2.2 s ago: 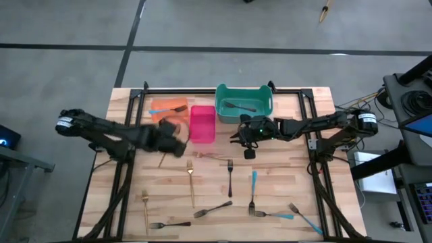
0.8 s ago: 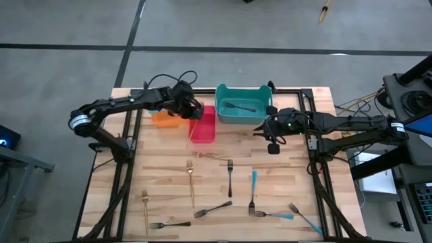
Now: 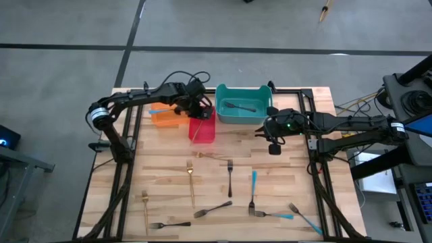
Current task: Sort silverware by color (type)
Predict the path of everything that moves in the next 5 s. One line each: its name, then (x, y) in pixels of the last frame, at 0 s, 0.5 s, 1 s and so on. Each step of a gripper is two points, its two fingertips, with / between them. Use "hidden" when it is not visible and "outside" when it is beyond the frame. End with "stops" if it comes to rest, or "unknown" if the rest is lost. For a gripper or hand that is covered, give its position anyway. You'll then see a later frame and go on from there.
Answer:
robot's left gripper: (204, 119)/(204, 119) (200, 118)/(200, 118) (200, 121)/(200, 121) (200, 121)/(201, 122) (208, 114)/(209, 115) (203, 121)/(203, 124) (190, 136)/(190, 139) (180, 140)/(179, 142) (182, 137)/(182, 140) (185, 135)/(185, 138) (186, 136)/(186, 138)
robot's right gripper: (255, 135)/(255, 133) (255, 135)/(255, 132) (256, 135)/(256, 133) (256, 135)/(255, 133) (253, 134)/(253, 131) (251, 132)/(251, 130) (246, 126)/(246, 124) (237, 135)/(238, 134) (238, 170)/(239, 169) (241, 191)/(243, 191) (239, 195)/(241, 195)

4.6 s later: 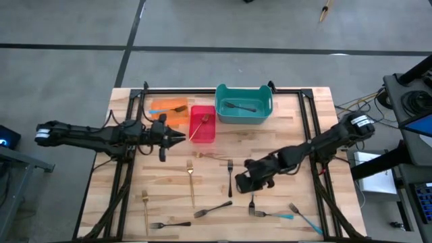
black fork: (230, 178) (230, 178) (230, 178) (231, 177) (232, 177) (231, 164) (233, 133) (238, 108) (241, 95) (240, 96) (242, 99)
robot's left gripper: (186, 136)/(186, 138) (186, 136)/(186, 138) (185, 136)/(185, 138) (184, 130)/(184, 133) (180, 121)/(181, 123) (177, 117)/(178, 120) (175, 114)/(176, 116) (169, 101)/(171, 103) (163, 87)/(165, 89) (159, 81)/(162, 83) (153, 75)/(155, 77)
robot's right gripper: (242, 194)/(244, 193) (238, 196)/(240, 195) (230, 188)/(233, 188) (226, 174)/(232, 173) (231, 175)/(233, 175) (226, 162)/(226, 162) (224, 133)/(224, 132) (236, 106)/(237, 106) (232, 89)/(233, 89) (237, 96)/(237, 96) (238, 100)/(238, 100)

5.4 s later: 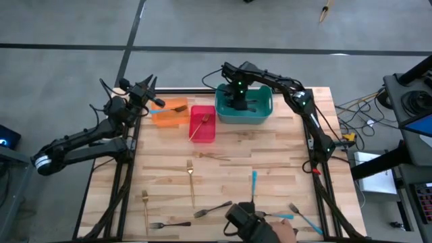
robot's left gripper: (153, 75)/(156, 76) (155, 76)/(157, 77) (155, 76)/(157, 77) (159, 81)/(161, 83) (181, 116)/(182, 118) (183, 153)/(183, 154) (179, 183)/(179, 184) (176, 191)/(176, 191) (154, 206)/(154, 206) (146, 210)/(146, 210) (144, 210)/(146, 212)
robot's right gripper: (237, 101)/(237, 101) (237, 101)/(236, 101) (236, 101)/(236, 101) (237, 103)/(237, 100) (234, 102)/(235, 100) (223, 126)/(223, 126) (230, 170)/(230, 170) (238, 174)/(238, 174) (242, 170)/(242, 170) stops

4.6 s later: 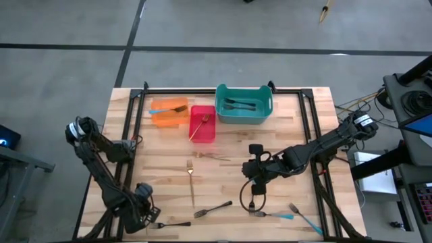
gold fork: (146, 211) hidden hidden hidden hidden hidden hidden (178, 150) (183, 143) (191, 131) (200, 119)
robot's left gripper: (145, 210)/(145, 210) (144, 210)/(146, 212) (144, 209)/(148, 211) (145, 205)/(149, 207) (144, 203)/(149, 205) (146, 202)/(149, 204) (153, 198)/(153, 198) (181, 159)/(181, 159) (188, 112)/(188, 112) (196, 103)/(196, 103) (198, 105)/(198, 105)
robot's right gripper: (242, 170)/(242, 170) (242, 171)/(242, 170) (241, 171)/(241, 170) (241, 171)/(241, 170) (241, 171)/(241, 171) (241, 171)/(241, 171) (240, 173)/(240, 173) (227, 166)/(227, 166) (216, 115)/(217, 114) (203, 100)/(204, 100) (198, 100)/(199, 100)

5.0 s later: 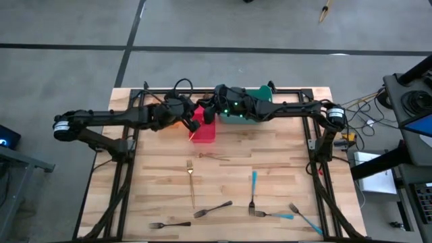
robot's left gripper: (198, 105)/(198, 105) (199, 105)/(200, 106) (197, 110)/(199, 113) (192, 114)/(194, 118) (196, 124)/(198, 127) (199, 146)/(199, 150) (202, 148)/(202, 152) (200, 155)/(200, 159) (200, 168)/(201, 172) (201, 171)/(201, 175) (195, 169)/(195, 173)
robot's right gripper: (198, 100)/(199, 100) (200, 103)/(200, 102) (210, 104)/(210, 104) (221, 113)/(221, 113) (232, 131)/(232, 131) (233, 151)/(234, 151) (239, 159)/(239, 159) (247, 180)/(247, 180) (250, 188)/(251, 188) (256, 182)/(256, 182) (254, 181)/(252, 176)

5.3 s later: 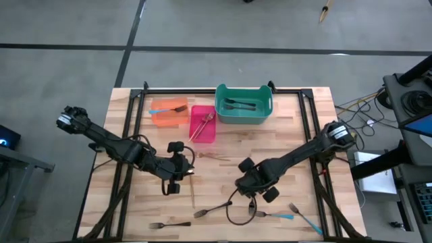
blue-handled fork: (253, 193) (253, 193) (253, 193) (253, 193) (253, 193) (253, 193) (253, 193) (250, 191) (246, 180) (238, 154) (231, 129)
robot's left gripper: (194, 168)/(194, 173) (193, 169)/(192, 173) (192, 168)/(192, 172) (191, 171)/(191, 175) (192, 167)/(192, 171) (194, 166)/(194, 170) (195, 162)/(195, 166) (195, 159)/(196, 164) (195, 155)/(195, 159) (194, 153)/(195, 157) (198, 150)/(198, 155)
robot's right gripper: (256, 185)/(252, 180) (256, 186)/(251, 182) (255, 186)/(251, 182) (251, 187)/(247, 183) (257, 185)/(253, 182) (255, 188)/(251, 184) (254, 192)/(249, 188) (254, 193)/(250, 191) (250, 189)/(249, 189) (235, 160)/(235, 160) (220, 128)/(220, 128)

